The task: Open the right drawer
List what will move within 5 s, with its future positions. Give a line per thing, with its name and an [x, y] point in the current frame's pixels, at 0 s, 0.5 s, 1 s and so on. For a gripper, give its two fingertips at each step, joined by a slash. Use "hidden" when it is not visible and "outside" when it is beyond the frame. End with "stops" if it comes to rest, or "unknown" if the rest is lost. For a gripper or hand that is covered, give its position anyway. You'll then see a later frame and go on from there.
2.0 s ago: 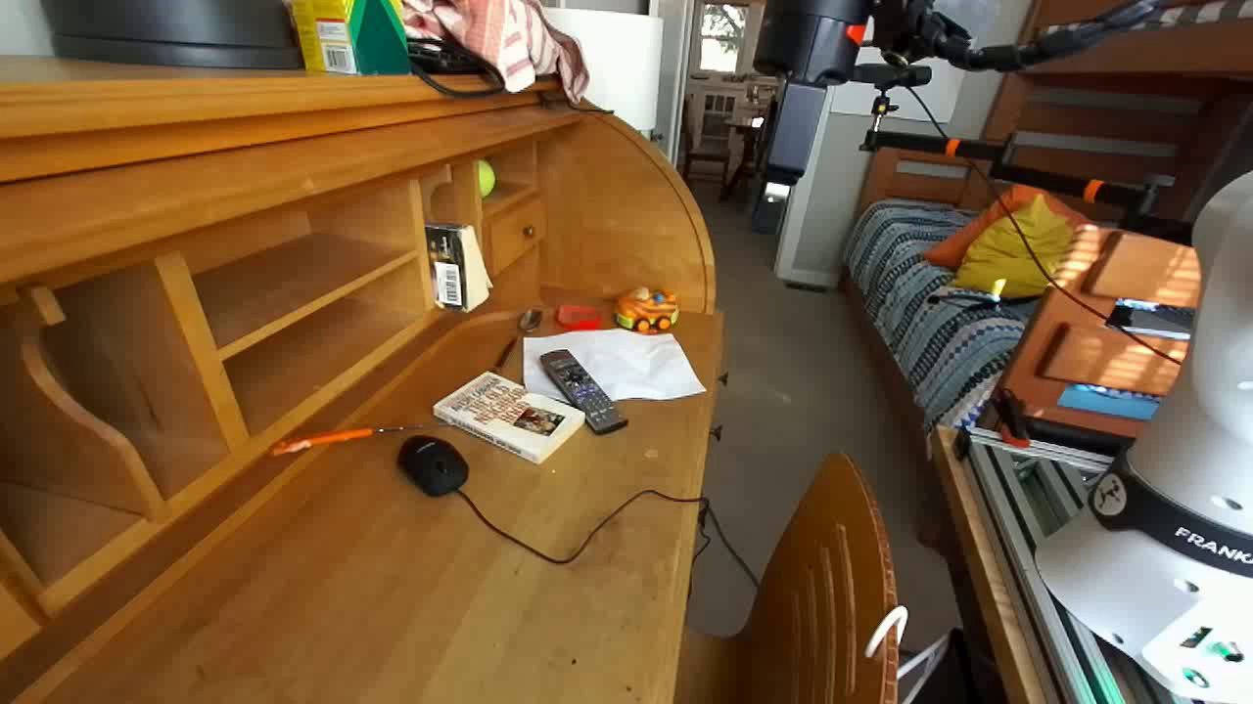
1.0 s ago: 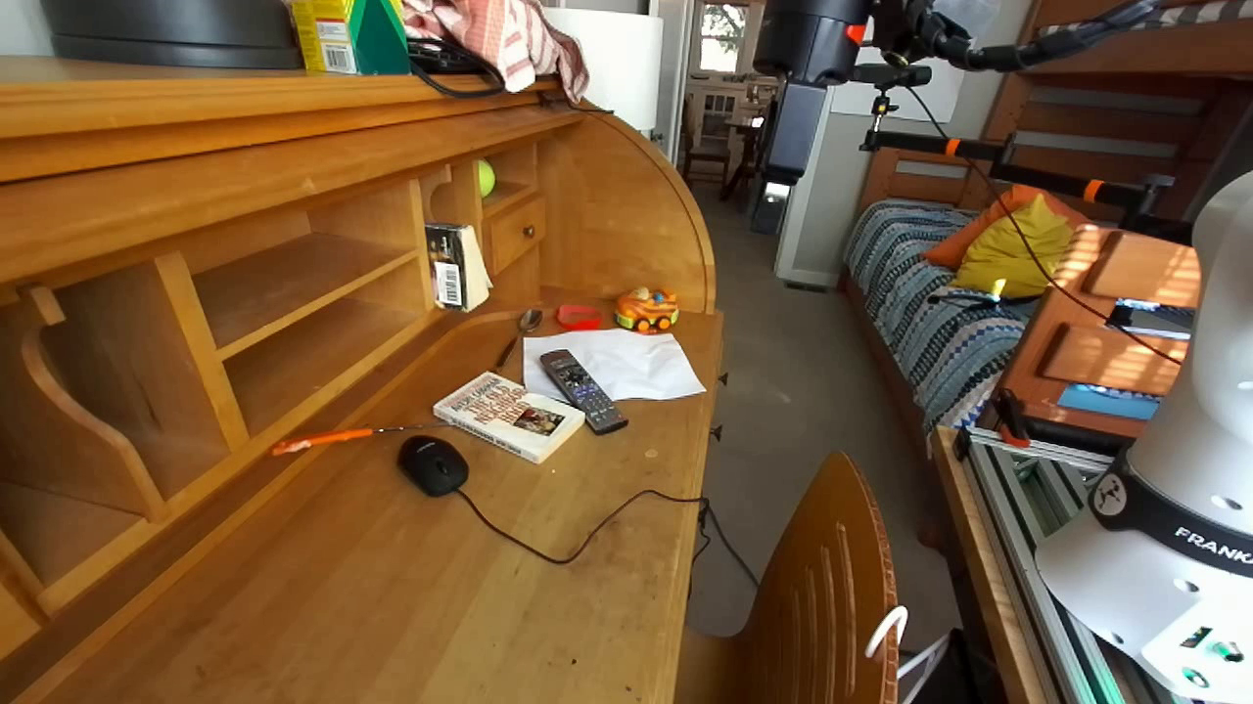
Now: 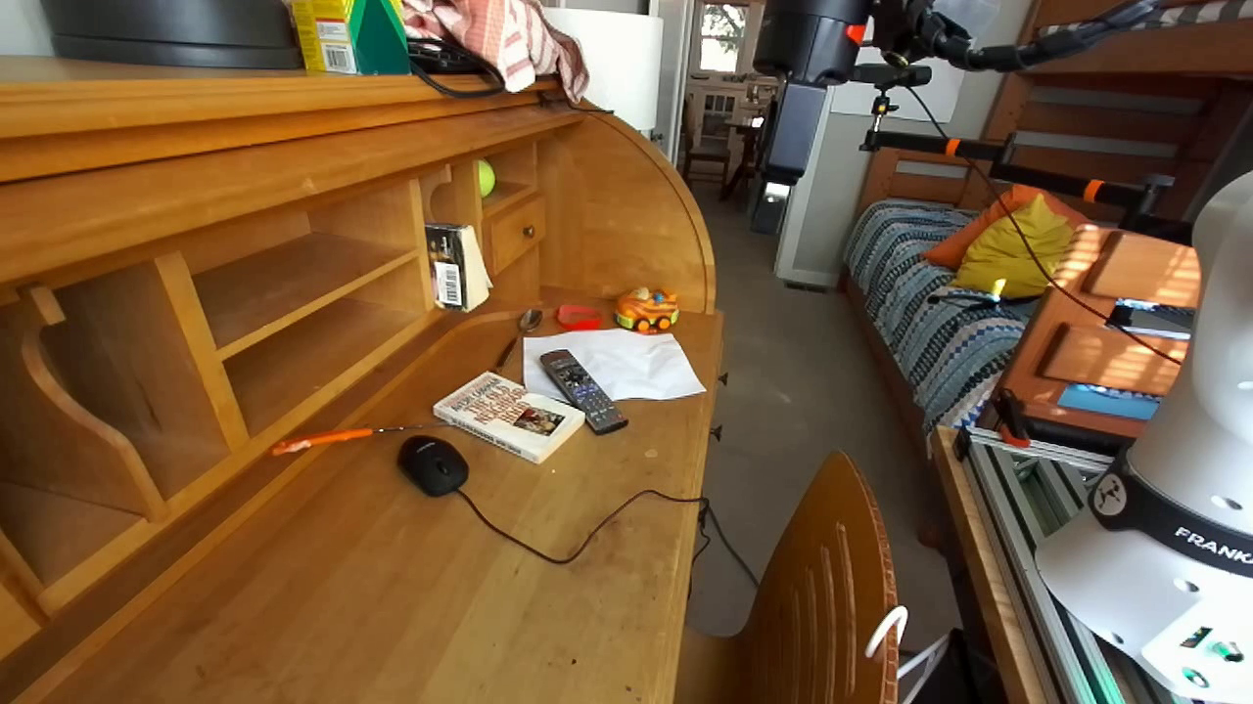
gripper: [756, 216]/[763, 233] [754, 214]/[760, 230] [724, 183]/[723, 193] [702, 153]/[700, 162] [690, 150]/[688, 163] [682, 152]/[681, 171] [696, 181]/[689, 196] [682, 185]/[668, 198] [683, 168]/[666, 177] [673, 174]/[659, 188] [627, 219]/[608, 241]

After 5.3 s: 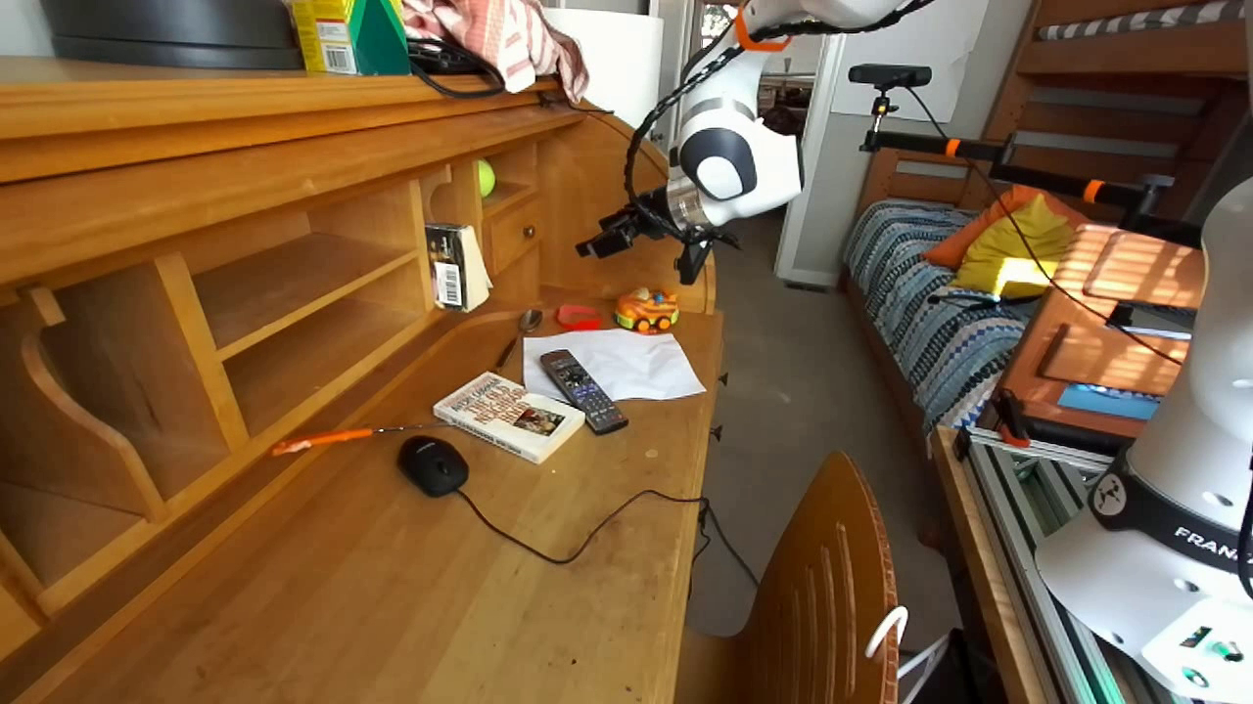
gripper: [600, 227]/[580, 251] [578, 228]/[556, 252] [574, 218]/[550, 241] [574, 222]/[550, 246] [554, 231]/[531, 254] [545, 231]/[523, 253] [534, 236]/[514, 256] [527, 242]/[520, 249] [530, 254]/[530, 254] [548, 270]/[548, 271] [566, 219]/[555, 229]

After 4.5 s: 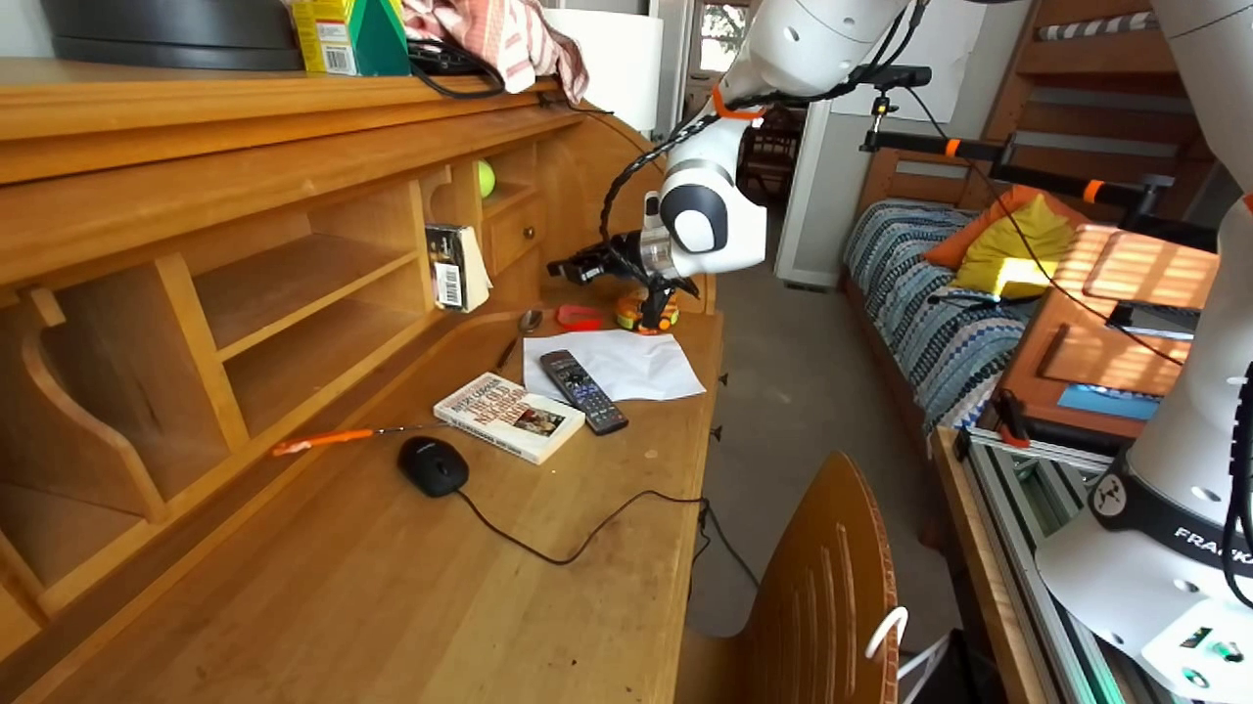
small wooden drawer: [507, 231] [507, 231] [507, 231] [507, 231] [507, 231] [507, 231] [507, 231] [507, 231] [513, 233] [523, 235] [532, 237]
gripper: [549, 270]/[549, 270] [567, 215]/[556, 225] [580, 198]/[557, 217] [552, 238]/[531, 262] [533, 241]/[513, 265] [536, 223]/[515, 246] [528, 228]/[518, 239] [526, 232]/[520, 238] [535, 234]/[529, 240] [560, 239]/[555, 244] [583, 242]/[578, 248]

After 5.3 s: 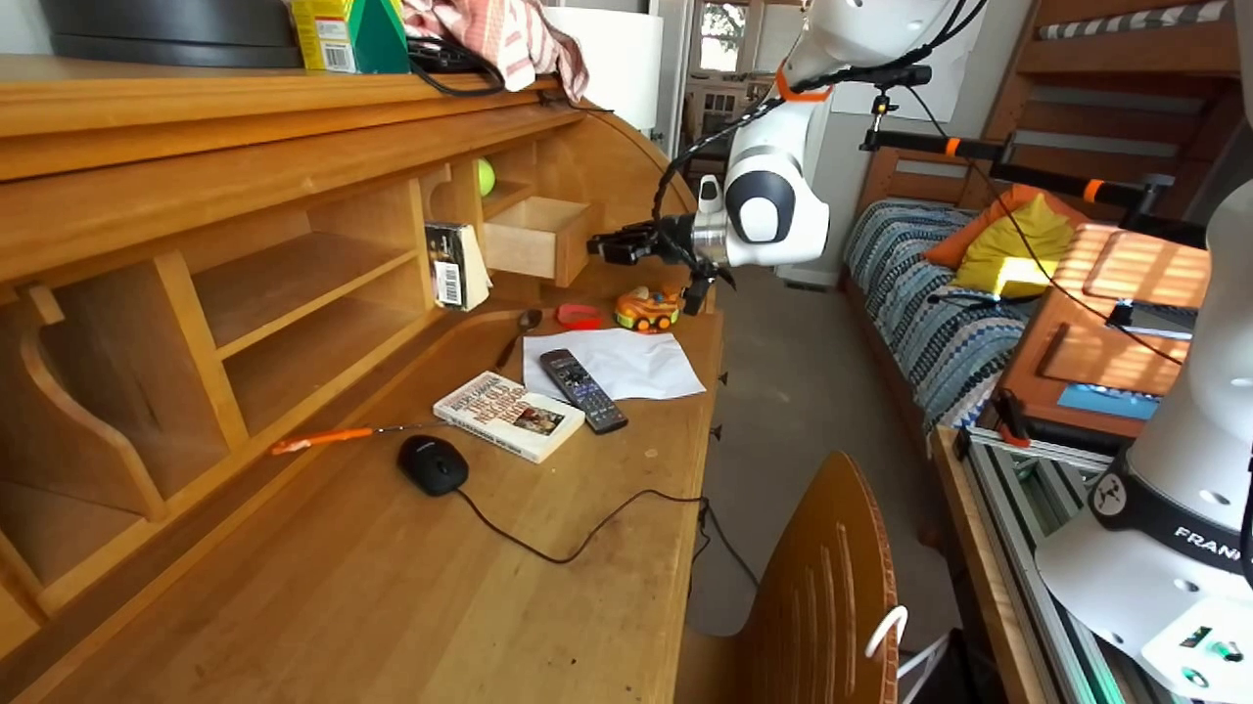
gripper: [592, 244]/[587, 249] [606, 226]/[592, 240] [616, 211]/[597, 235] [594, 184]/[576, 211] [581, 196]/[561, 223] [586, 127]/[566, 162] [620, 82]/[602, 130] [644, 117]/[634, 174] [624, 279]/[635, 337] [631, 330]/[647, 386] [609, 333]/[635, 390]

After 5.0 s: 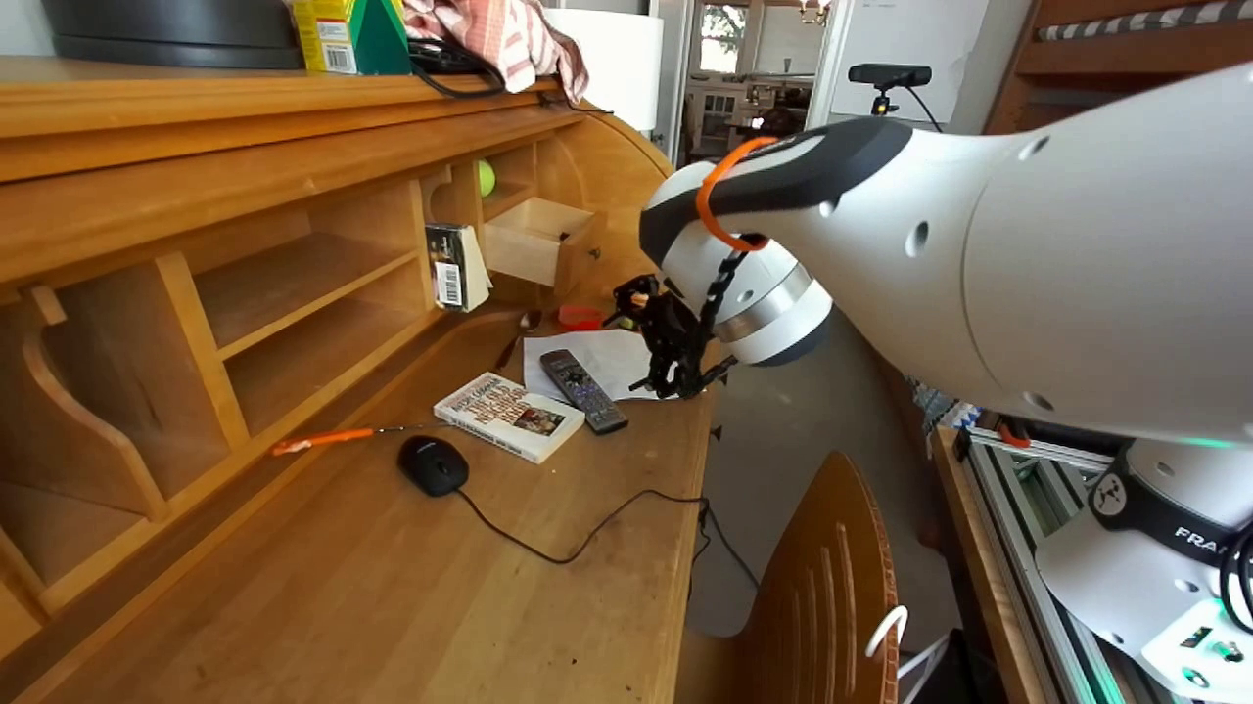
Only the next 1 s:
gripper: [609, 333]/[635, 390] [588, 348]/[632, 398] [577, 347]/[632, 388]

